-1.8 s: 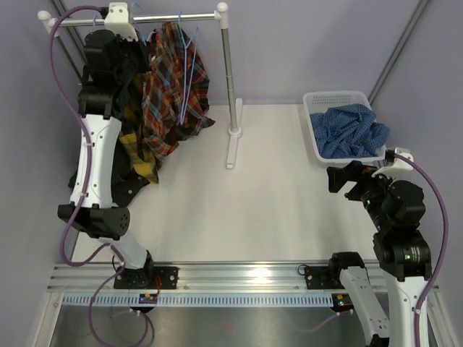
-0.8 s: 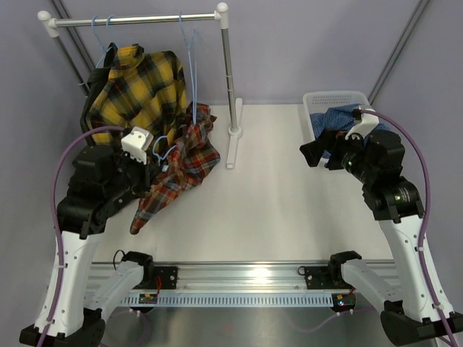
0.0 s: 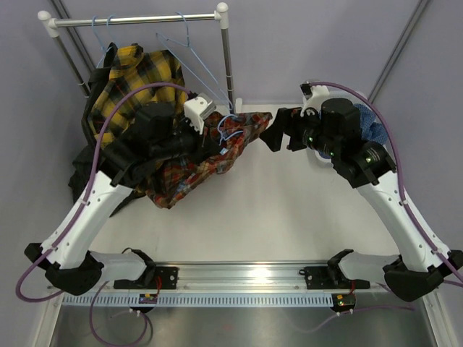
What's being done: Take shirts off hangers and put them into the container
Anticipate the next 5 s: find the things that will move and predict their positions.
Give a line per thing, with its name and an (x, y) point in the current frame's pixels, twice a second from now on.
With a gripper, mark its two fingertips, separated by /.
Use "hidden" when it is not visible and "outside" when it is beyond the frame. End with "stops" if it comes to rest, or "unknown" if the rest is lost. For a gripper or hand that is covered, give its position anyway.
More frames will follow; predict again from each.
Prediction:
red plaid shirt: (203, 155) (206, 154) (208, 151) (221, 161) (229, 170) (229, 173) (230, 173) (233, 172) (229, 175) (228, 182) (227, 188)
light blue wire hanger: (228, 139) (235, 134) (235, 131) (229, 136) (231, 142) (236, 142) (239, 142) (241, 143) (236, 147) (237, 152) (239, 158)
robot's left gripper: (221, 148)/(221, 148) (230, 144)/(230, 144) (233, 142)/(233, 142) (209, 137)/(209, 137) (221, 157)/(221, 157) (228, 159)/(228, 159) (227, 163)/(227, 163) (233, 162)/(233, 162) (222, 160)/(222, 160) (220, 162)/(220, 162) (225, 161)/(225, 161)
robot's right gripper: (262, 134)/(285, 130) (241, 139)/(265, 137) (256, 125)/(258, 125) (281, 102)/(281, 102) (290, 99)/(290, 99) (291, 100)/(291, 100) (289, 109)/(289, 109) (297, 99)/(297, 99) (288, 116)/(288, 116) (287, 122)/(304, 121) (283, 121)/(301, 116)

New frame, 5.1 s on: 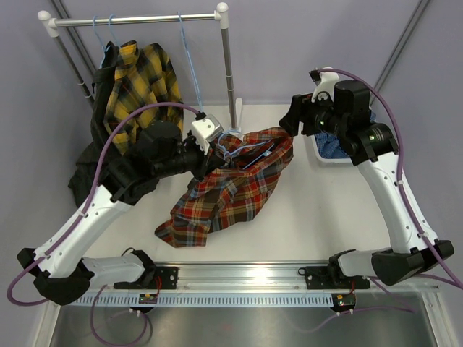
red plaid shirt: (227, 188) (227, 189) (227, 190) (227, 190) (229, 184) (230, 179) (225, 180) (221, 184) (232, 187) (236, 189) (236, 189)
light blue wire hanger: (239, 158) (239, 158) (239, 158) (242, 158) (244, 155) (243, 152) (238, 152) (233, 153) (273, 158) (291, 163) (294, 164)
robot's left gripper: (225, 161)/(225, 161) (224, 161)/(224, 161) (225, 161)/(225, 161) (229, 161)/(229, 161) (231, 164)/(231, 164) (228, 167)/(228, 167) (221, 167)/(221, 167) (212, 163)/(212, 163) (202, 160)/(202, 160) (236, 151)/(240, 157) (283, 173)/(293, 184)
robot's right gripper: (280, 122)/(299, 117) (274, 135)/(291, 128) (269, 140)/(286, 132) (275, 148)/(291, 139) (285, 127)/(285, 127) (285, 117)/(285, 117) (281, 125)/(281, 125) (276, 138)/(276, 138) (296, 123)/(296, 123) (290, 134)/(290, 134) (288, 133)/(288, 133)

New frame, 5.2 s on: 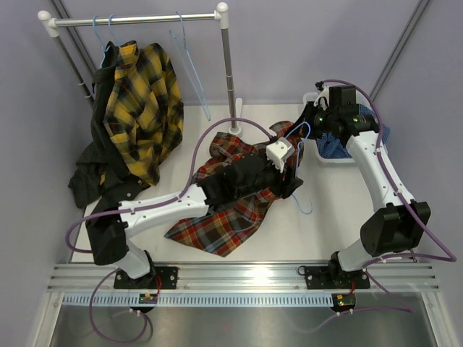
light blue wire hanger: (294, 164) (296, 165) (297, 165) (284, 150) (251, 105) (208, 92) (206, 103) (210, 106) (214, 110) (235, 120) (251, 92)
robot's left gripper: (291, 171)/(302, 181) (297, 171)/(310, 178) (295, 174)/(309, 178) (301, 178)/(301, 178) (270, 114)/(270, 114) (229, 98)/(229, 98) (231, 101)/(231, 101) (232, 95)/(232, 94) (224, 95)/(224, 95) (212, 119)/(226, 105) (145, 140)/(173, 136)
robot's right gripper: (289, 133)/(289, 133) (289, 136)/(289, 136) (289, 136)/(289, 136) (289, 137)/(289, 137) (281, 155)/(281, 155) (284, 161)/(297, 161) (253, 163)/(267, 148) (243, 161)/(254, 145) (250, 153)/(250, 153) (265, 167)/(265, 167) (276, 151)/(276, 151)

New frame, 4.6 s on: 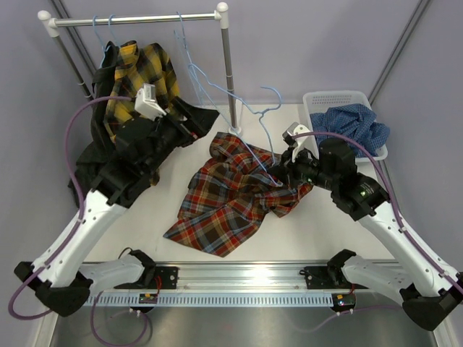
light blue wire hanger: (242, 124) (255, 81) (245, 98) (234, 86) (222, 72) (210, 58) (213, 66) (216, 74) (219, 81) (219, 82) (218, 85)
robot's left gripper: (197, 122)/(216, 111) (143, 148)/(172, 145) (138, 153)/(169, 151) (142, 154)/(172, 152) (142, 159)/(171, 157) (152, 158)/(181, 157) (184, 123)/(209, 121) (218, 101)/(237, 100) (228, 103)/(241, 102) (233, 108)/(242, 107) (239, 111)/(239, 111)
robot's right gripper: (269, 169)/(269, 169) (274, 135)/(274, 135) (266, 142)/(266, 142) (254, 120)/(254, 120) (237, 99)/(237, 99) (228, 100)/(228, 100) (243, 122)/(243, 122) (236, 132)/(236, 132) (233, 134)/(233, 134) stops

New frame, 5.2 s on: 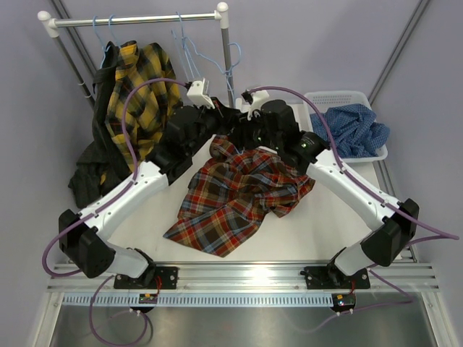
red plaid shirt: (236, 194) (236, 194) (236, 194) (236, 194) (236, 194) (236, 194) (236, 194) (236, 194) (252, 184) (311, 99) (340, 89)
light blue wire hanger: (218, 87) (210, 72) (210, 65) (204, 64) (204, 66) (208, 68) stops
robot's left gripper: (238, 111)/(238, 111) (226, 90)/(226, 90) (223, 74)/(223, 74) (215, 63)/(215, 63) (217, 74)/(220, 71) (195, 73)/(209, 68) (159, 145)/(182, 146) (154, 153)/(178, 155) (154, 153)/(179, 155) (156, 153)/(180, 156) (158, 157)/(182, 159)
robot's right gripper: (229, 138)/(239, 134) (251, 153)/(275, 143) (268, 166)/(293, 157) (269, 168)/(294, 159) (271, 173)/(295, 164) (264, 174)/(289, 166) (256, 183)/(278, 174) (266, 185)/(266, 185) (275, 148)/(275, 148) (341, 21)/(341, 21) outside

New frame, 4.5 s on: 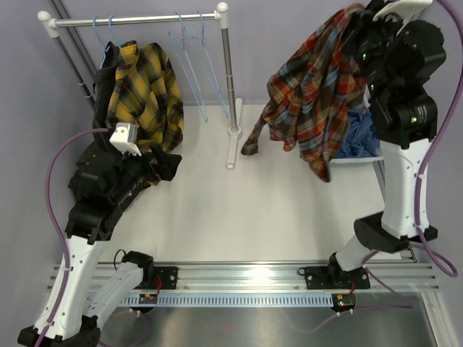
red plaid shirt: (315, 93) (342, 89) (369, 85) (375, 93) (356, 111) (345, 123) (344, 132) stops
robot's left gripper: (156, 153)/(180, 156) (158, 157)/(182, 159) (161, 159)/(185, 160) (165, 159)/(188, 160) (168, 162)/(190, 162) (167, 164)/(190, 164) (167, 165)/(190, 164) (167, 165)/(189, 165) (166, 165)/(189, 165) (168, 166)/(190, 167) (168, 168)/(190, 170)
robot's right gripper: (347, 12)/(347, 12) outside outside (444, 0)/(444, 0) (389, 38)/(389, 38) (372, 77)/(372, 77) (359, 120)/(359, 120) (358, 125)/(361, 129) (377, 97)/(396, 115) (341, 176)/(354, 197) (333, 177)/(342, 191)

